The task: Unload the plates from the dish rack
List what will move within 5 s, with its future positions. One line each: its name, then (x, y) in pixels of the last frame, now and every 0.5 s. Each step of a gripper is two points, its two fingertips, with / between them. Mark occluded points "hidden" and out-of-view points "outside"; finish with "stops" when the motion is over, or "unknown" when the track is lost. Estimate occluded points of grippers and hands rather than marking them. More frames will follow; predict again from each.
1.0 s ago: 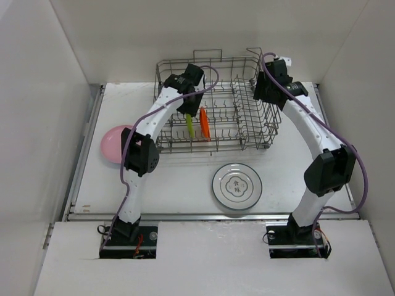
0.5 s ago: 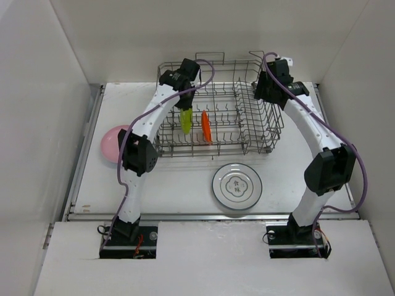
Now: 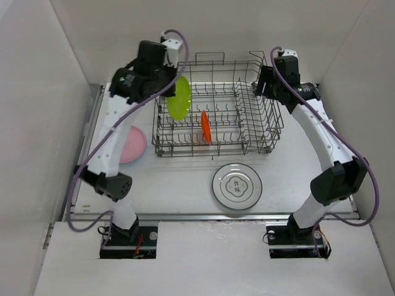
green plate: (178, 98) (179, 176) (181, 187) (185, 191) (184, 191) (185, 191) (185, 191) hidden (185, 191) stops
orange plate: (206, 126) (206, 126) (207, 125) (208, 123) (208, 113) hidden hidden (191, 183) (190, 188) (183, 191) (183, 191)
robot's left gripper: (172, 88)/(175, 89) (179, 166)/(181, 167) (177, 172)/(180, 175) (179, 167)/(184, 173) (173, 167)/(179, 173) (161, 139)/(175, 151) (100, 141)/(129, 143) (94, 147)/(123, 146) (95, 148)/(124, 147) (95, 151)/(123, 148) (82, 156)/(111, 149)
robot's right gripper: (259, 89)/(276, 92) (226, 105)/(242, 104) (205, 120)/(215, 119) (199, 120)/(209, 119) (204, 116)/(205, 116) (207, 94)/(207, 94) (186, 185)/(186, 184) (183, 192)/(186, 189) (170, 203)/(179, 190) (197, 161)/(217, 157) (355, 134)/(358, 151)

